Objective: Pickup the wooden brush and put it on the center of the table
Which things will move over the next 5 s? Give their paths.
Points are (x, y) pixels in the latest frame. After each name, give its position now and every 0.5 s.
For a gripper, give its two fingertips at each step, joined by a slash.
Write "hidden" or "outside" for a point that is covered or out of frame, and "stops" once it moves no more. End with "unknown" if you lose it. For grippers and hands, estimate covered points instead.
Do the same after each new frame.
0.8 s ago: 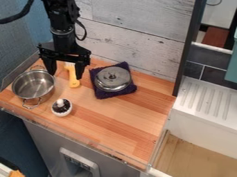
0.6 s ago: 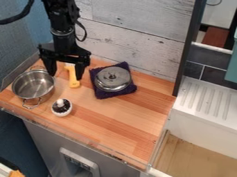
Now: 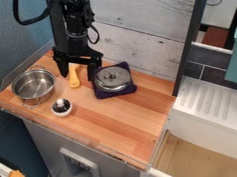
yellow brush with white bristles: (73, 72) (73, 72) (73, 73) (73, 73) (72, 72) (72, 71) (70, 63) (59, 64) (52, 71) (48, 83) (59, 89)
black and white toy mushroom: (61, 108) (61, 108) (61, 108) (61, 108) (61, 108) (61, 108) (61, 108) (61, 108) (61, 108) (61, 108) (72, 107)
black robot gripper: (64, 77)/(90, 81) (57, 69)/(82, 70) (58, 68)/(81, 68) (59, 69)/(80, 67) (61, 71)/(80, 69) (61, 70)/(79, 68) (56, 59)/(77, 59) (45, 56)/(65, 58) (36, 61)/(58, 62) (32, 72)/(55, 72) (45, 78)/(68, 78)

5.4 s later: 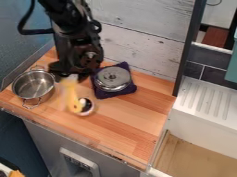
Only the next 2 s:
yellow brush with white bristles: (71, 93) (90, 94) (109, 96) (104, 97) (85, 98)
black and white toy mushroom: (83, 107) (99, 103) (115, 100) (122, 99) (121, 100)
black robot gripper: (57, 82)/(80, 82) (77, 83)/(99, 84) (96, 84)/(117, 86) (91, 87)/(112, 87) (69, 90)/(92, 88)

